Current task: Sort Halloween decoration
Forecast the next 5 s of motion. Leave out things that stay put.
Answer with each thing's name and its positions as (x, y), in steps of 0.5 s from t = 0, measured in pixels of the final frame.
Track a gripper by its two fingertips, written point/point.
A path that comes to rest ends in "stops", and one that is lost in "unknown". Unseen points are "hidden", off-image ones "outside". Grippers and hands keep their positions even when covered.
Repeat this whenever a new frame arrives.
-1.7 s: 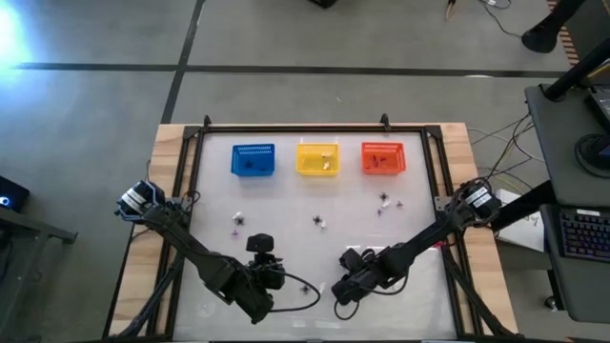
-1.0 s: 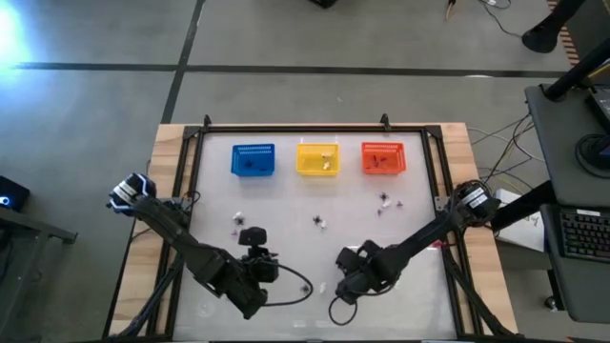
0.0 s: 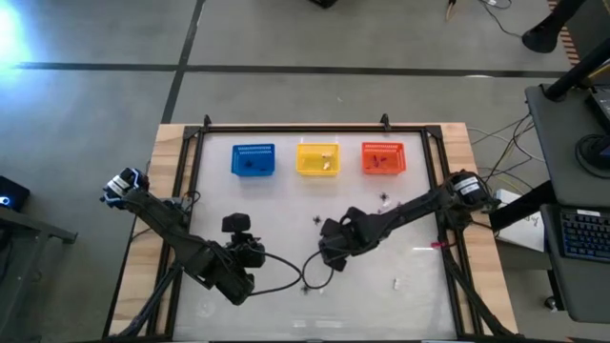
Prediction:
robot's left gripper: (259, 239)/(260, 242) (257, 237)/(257, 240) (257, 236)/(257, 240) (256, 236)/(257, 239) (256, 237)/(257, 240) (262, 244)/(262, 248) (278, 250)/(279, 253) (284, 243)/(285, 246) (288, 245)/(290, 248) (287, 253)/(289, 257) (286, 251)/(287, 255)
robot's right gripper: (336, 237)/(336, 237) (333, 200)/(333, 199) (327, 164)/(327, 164) (329, 154)/(329, 154) (327, 156)/(330, 153) (334, 181)/(337, 177) (334, 203)/(336, 198) (341, 221)/(342, 216) (342, 225)/(342, 221) (335, 225)/(336, 221) (325, 228)/(326, 224)

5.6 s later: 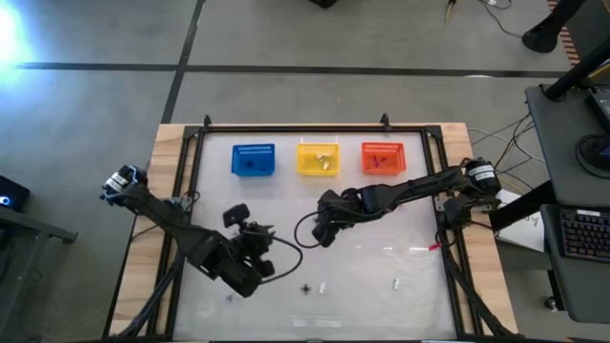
robot's left gripper: (272, 227)/(274, 230) (251, 213)/(252, 216) (247, 203)/(248, 206) (246, 201)/(247, 204) (246, 201)/(248, 204) (246, 201)/(248, 204) (245, 201)/(246, 204) (239, 189)/(241, 192) (235, 185)/(237, 189) stops
robot's right gripper: (323, 226)/(327, 221) (351, 227)/(358, 221) (369, 218)/(378, 214) (376, 214)/(384, 211) (376, 211)/(383, 208) (379, 213)/(380, 212) (373, 206)/(373, 206) (375, 178)/(375, 178) (383, 158)/(383, 158) (382, 156)/(384, 155) (372, 142)/(377, 140)

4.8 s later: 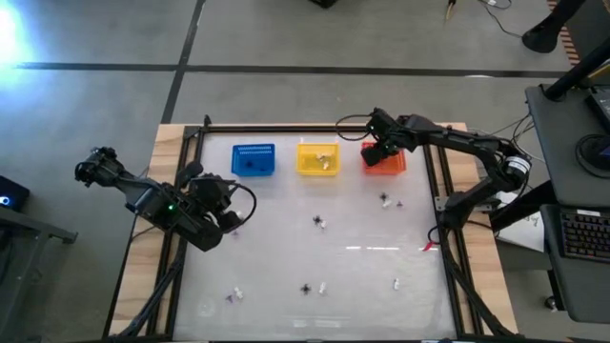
purple witch hat: (234, 232) (234, 232) hidden hidden hidden hidden hidden hidden hidden hidden (264, 210)
robot's left gripper: (236, 182)/(238, 185) (236, 182)/(238, 185) (231, 196)/(235, 201) (224, 210)/(228, 214) (230, 225)/(234, 229) (231, 233)/(234, 236) (231, 232)/(234, 236) (231, 230)/(234, 234) (234, 234)/(234, 236) (240, 238)/(240, 238) (257, 217)/(257, 217)
robot's right gripper: (379, 151)/(384, 148) (367, 131)/(371, 128) (366, 128)/(371, 125) (366, 129)/(371, 125) (366, 129)/(370, 126) (363, 133)/(368, 130) (363, 134)/(368, 131) (363, 134)/(368, 131) (363, 134)/(368, 131) (363, 134)/(368, 131) (353, 151)/(358, 148)

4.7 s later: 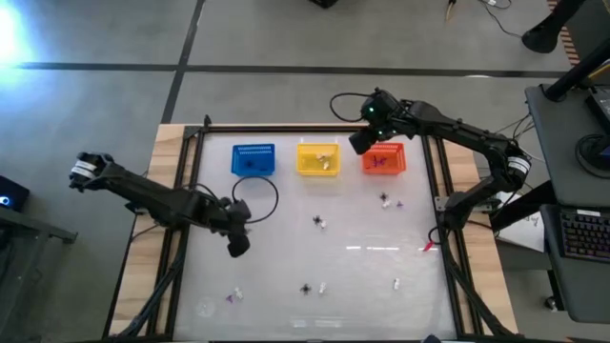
purple witch hat: hidden (266, 204) (277, 179) (282, 168) stops
robot's left gripper: (247, 232)/(247, 232) (264, 205)/(264, 205) (273, 178)/(273, 178) (281, 169)/(281, 169) (284, 167)/(284, 167) stops
robot's right gripper: (361, 137)/(365, 134) (347, 165)/(351, 162) (334, 179)/(338, 176) (300, 163)/(303, 162) (288, 166)/(291, 165) (283, 164)/(286, 164) (285, 163)/(285, 163) stops

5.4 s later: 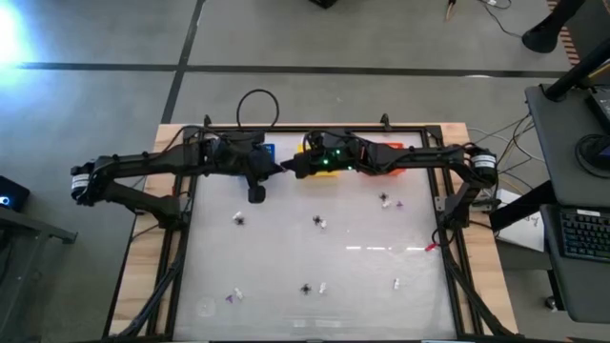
robot's left gripper: (283, 170)/(283, 170) (279, 171)/(279, 171) (276, 175)/(276, 175) (274, 176)/(274, 176) (271, 177)/(271, 177) (268, 177)/(268, 177) (266, 171)/(266, 171) (265, 167)/(265, 167) (250, 168)/(250, 168) (239, 168)/(240, 169) (239, 168)/(239, 170)
robot's right gripper: (282, 164)/(282, 164) (286, 171)/(286, 171) (301, 182)/(301, 182) (331, 170)/(331, 170) (367, 154)/(367, 154) (381, 154)/(382, 154) (384, 156)/(386, 155) (372, 160)/(375, 159) (361, 180)/(365, 178) (368, 193)/(375, 190) (380, 200)/(386, 196)

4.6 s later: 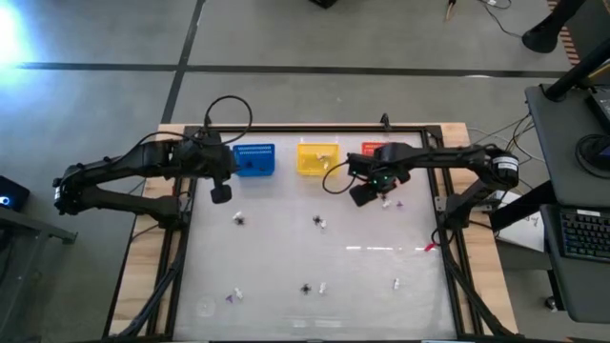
black toy spider: (384, 196) hidden hidden (384, 196) (384, 197) (381, 197) (378, 195) hidden (283, 177) (277, 180) hidden
robot's right gripper: (371, 196)/(378, 193) (378, 200)/(384, 196) (376, 192)/(383, 189) (381, 195)/(388, 192) (380, 197)/(387, 195) (382, 197)/(382, 197) (370, 187)/(370, 187) (325, 171)/(325, 171) (293, 162)/(294, 162) (276, 160)/(276, 160) (273, 167)/(275, 165)

